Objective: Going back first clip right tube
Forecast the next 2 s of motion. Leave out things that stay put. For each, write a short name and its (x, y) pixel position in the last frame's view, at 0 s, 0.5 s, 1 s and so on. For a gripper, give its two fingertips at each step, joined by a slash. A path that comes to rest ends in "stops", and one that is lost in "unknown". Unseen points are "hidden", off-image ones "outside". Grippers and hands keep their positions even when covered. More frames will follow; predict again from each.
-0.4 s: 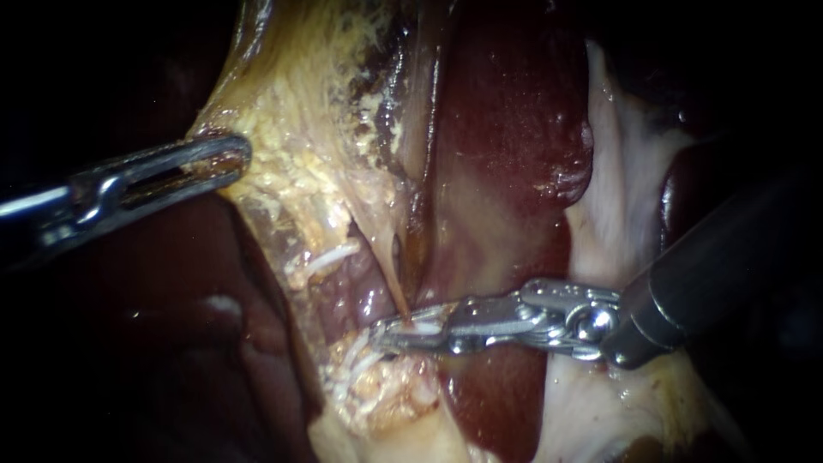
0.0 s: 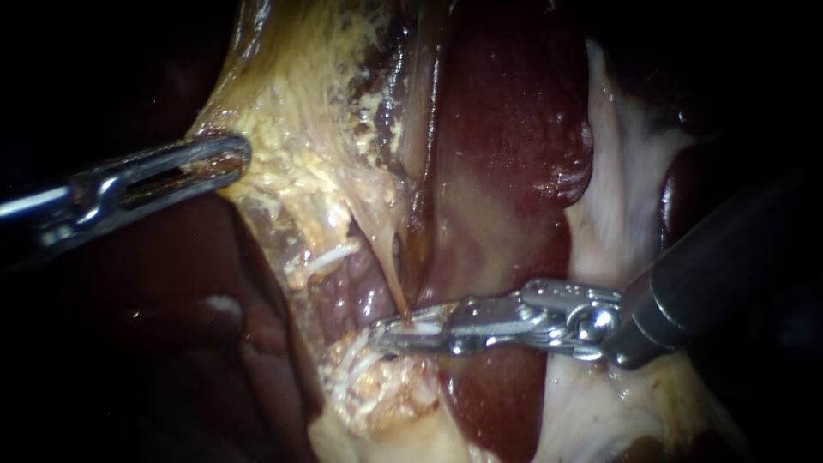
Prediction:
yellowish gallbladder tissue: (321, 126) (321, 126) (321, 126) (323, 127) (346, 130)
left gripper: (247, 147)/(243, 165) (247, 147)/(243, 165) (247, 148)/(243, 166) (251, 151)/(247, 169) (295, 163)/(293, 181)
right gripper: (372, 329)/(375, 343) (419, 300)/(404, 364) (446, 284)/(447, 361) (484, 233)/(485, 321) (497, 213)/(499, 306)

